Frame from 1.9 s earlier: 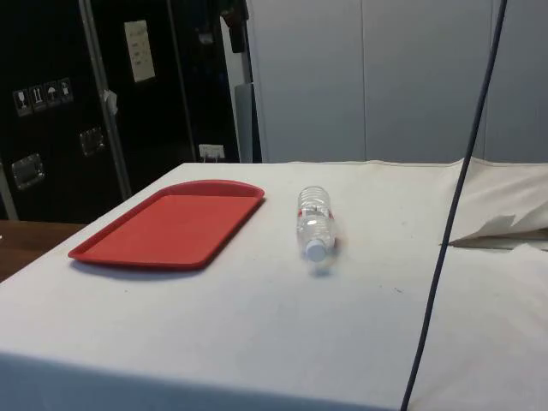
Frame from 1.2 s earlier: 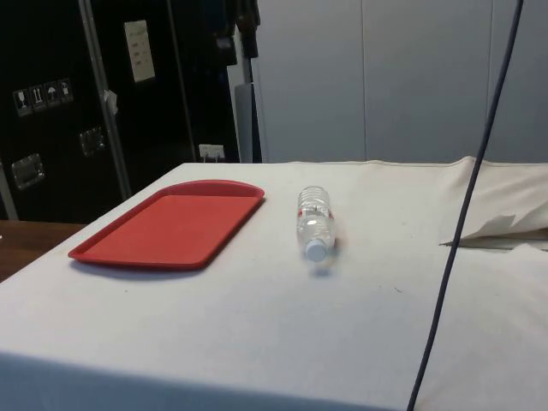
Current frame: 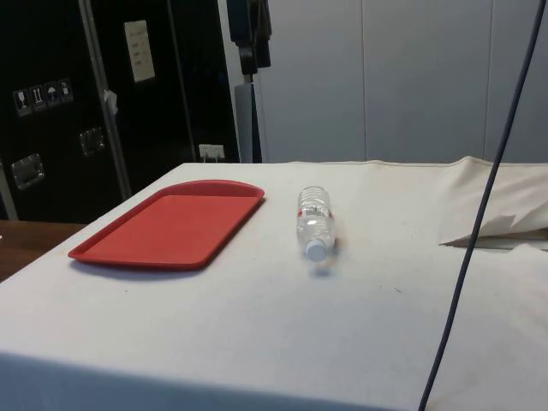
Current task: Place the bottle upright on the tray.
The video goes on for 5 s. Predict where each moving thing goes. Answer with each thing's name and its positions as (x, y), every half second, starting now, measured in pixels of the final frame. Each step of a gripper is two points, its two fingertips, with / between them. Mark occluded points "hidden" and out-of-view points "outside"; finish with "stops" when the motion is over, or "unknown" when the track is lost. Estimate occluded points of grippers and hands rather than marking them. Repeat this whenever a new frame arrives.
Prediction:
black two-finger gripper: (264, 66)/(249, 74) (263, 67)/(249, 74) (266, 83)/(253, 92) (271, 109)/(259, 121) (282, 134)/(275, 148) (293, 160)/(290, 175) (303, 185)/(304, 202) (305, 193)/(307, 211) (306, 194)/(309, 214) (305, 194)/(313, 215) (304, 194)/(314, 215)

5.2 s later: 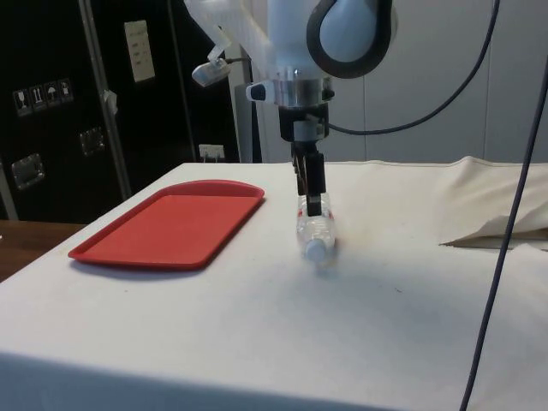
black two-finger gripper: (304, 194)/(314, 215) (301, 194)/(316, 215) (299, 197)/(319, 217) (296, 196)/(319, 215) (295, 193)/(321, 211) (296, 189)/(325, 207) (295, 188)/(329, 205) (293, 189)/(331, 204) (291, 190)/(332, 203) stops

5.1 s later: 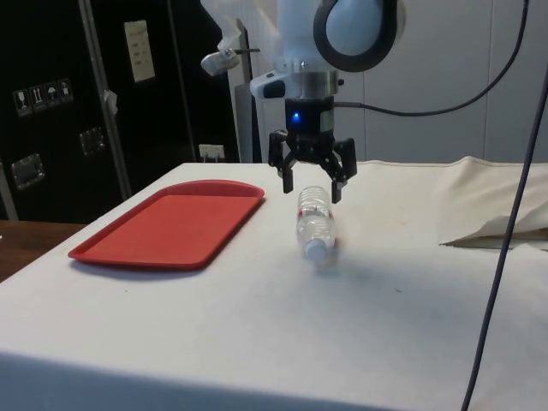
black two-finger gripper: (288, 192)/(336, 202) (287, 193)/(337, 201) (286, 195)/(339, 201) (286, 196)/(341, 200) (286, 198)/(342, 200) (286, 200)/(344, 199) (288, 202)/(345, 199) stops

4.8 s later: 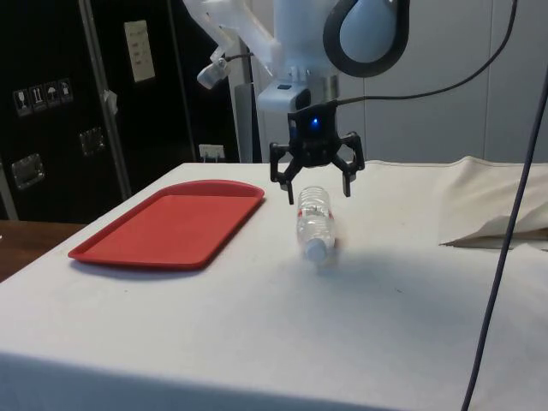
black two-finger gripper: (291, 204)/(348, 196) (292, 205)/(348, 197) (291, 203)/(347, 195) (291, 201)/(346, 193) (290, 198)/(345, 190) (289, 195)/(343, 186) (288, 192)/(342, 183) (286, 189)/(341, 181) (285, 185)/(340, 178) (282, 189)/(337, 183) (279, 197)/(336, 193)

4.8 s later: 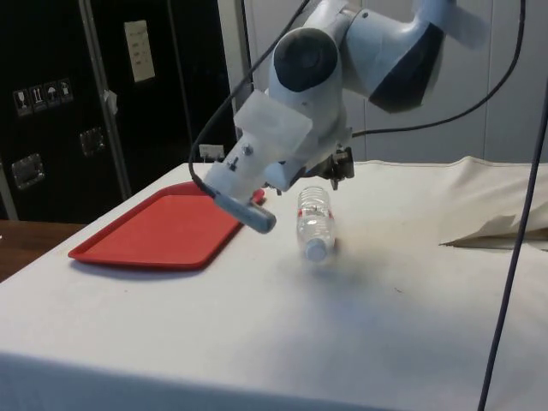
black two-finger gripper: (279, 194)/(336, 189) (280, 201)/(337, 198) (281, 205)/(337, 204) (283, 209)/(338, 210) (284, 215)/(340, 216) (286, 220)/(342, 220) (287, 222)/(342, 222) stops

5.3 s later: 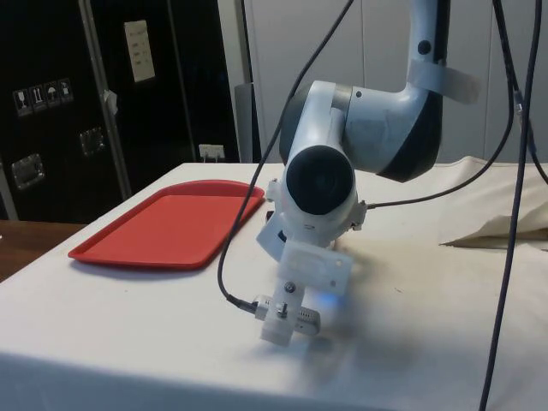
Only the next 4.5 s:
clear plastic water bottle: (315, 222) hidden hidden hidden hidden hidden (295, 183) (288, 178) (281, 173) (275, 169)
black two-finger gripper: (287, 224)/(342, 223) (291, 227)/(339, 226) (298, 226)/(332, 225) (296, 219)/(329, 219) (290, 206)/(323, 207) (285, 194)/(317, 195) (279, 183)/(312, 185) (272, 178)/(305, 179) (265, 175)/(298, 174) (260, 171)/(292, 169)

